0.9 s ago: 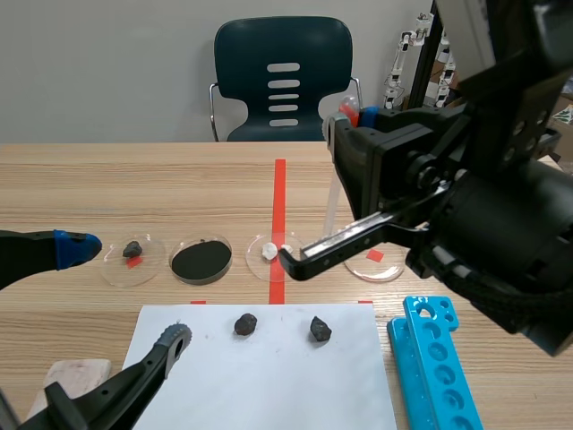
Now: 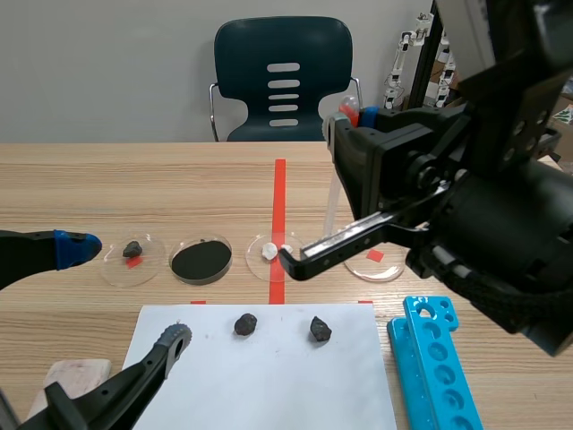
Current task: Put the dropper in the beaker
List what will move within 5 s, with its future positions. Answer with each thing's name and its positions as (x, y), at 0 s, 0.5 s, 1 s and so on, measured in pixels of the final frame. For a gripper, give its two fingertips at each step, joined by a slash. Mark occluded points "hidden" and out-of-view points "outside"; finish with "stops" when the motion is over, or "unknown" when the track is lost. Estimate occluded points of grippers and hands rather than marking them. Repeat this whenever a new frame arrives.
clear plastic dropper with red band: (338, 168) (383, 162) (450, 157) (510, 172) (543, 175) (563, 174) (549, 167) (521, 175) (510, 196) (508, 210) (504, 220)
right gripper: (336, 122)/(361, 117) (386, 111)/(411, 108) (463, 103)/(487, 99) (517, 128)/(540, 124) outside outside outside (536, 137)/(558, 136) (521, 163)/(542, 161) (519, 178)/(539, 176) (515, 189)/(538, 188)

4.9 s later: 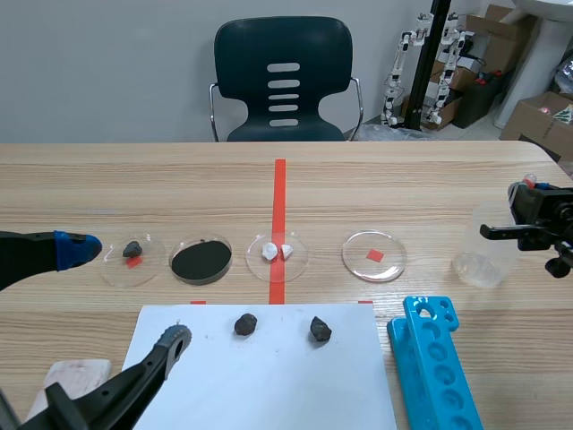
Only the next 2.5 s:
clear plastic dropper with red band: (506, 220) (497, 221) (488, 221) stops
right gripper: (517, 190)/(537, 188) (506, 188)/(544, 186) (494, 185)/(550, 184) (484, 184)/(555, 183) stops

